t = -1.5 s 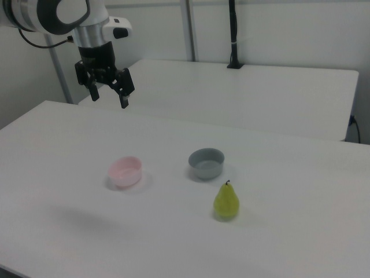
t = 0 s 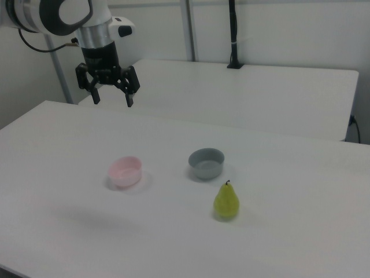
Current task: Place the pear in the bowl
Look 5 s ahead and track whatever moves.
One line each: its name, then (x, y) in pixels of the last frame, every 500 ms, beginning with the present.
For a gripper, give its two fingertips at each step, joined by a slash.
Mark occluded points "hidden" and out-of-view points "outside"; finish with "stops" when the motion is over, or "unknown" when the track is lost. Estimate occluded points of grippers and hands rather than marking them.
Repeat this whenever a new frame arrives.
green pear: (226, 202) (226, 202) (226, 202) (226, 202) (224, 200) (215, 187) (205, 174) (192, 162) (166, 156) (140, 150) (120, 148)
gripper: (130, 105)/(100, 103) (145, 109)/(114, 110) (181, 130)/(151, 129) (226, 162)/(195, 162) (239, 189)/(209, 188) (244, 203)/(217, 201) (240, 201)/(219, 198) (201, 160)/(179, 158) (147, 127)/(128, 125) (129, 132)/(111, 131) (129, 153)/(113, 151)

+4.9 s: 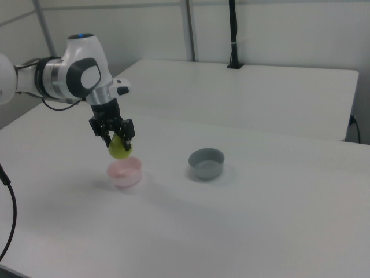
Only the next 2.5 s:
green pear: (120, 145) (120, 156) (121, 166) stops
gripper: (128, 149)/(112, 147) (132, 166)/(116, 164) (133, 167)/(113, 164) (133, 156)/(113, 153) (135, 127)/(113, 123) (134, 114)/(108, 110)

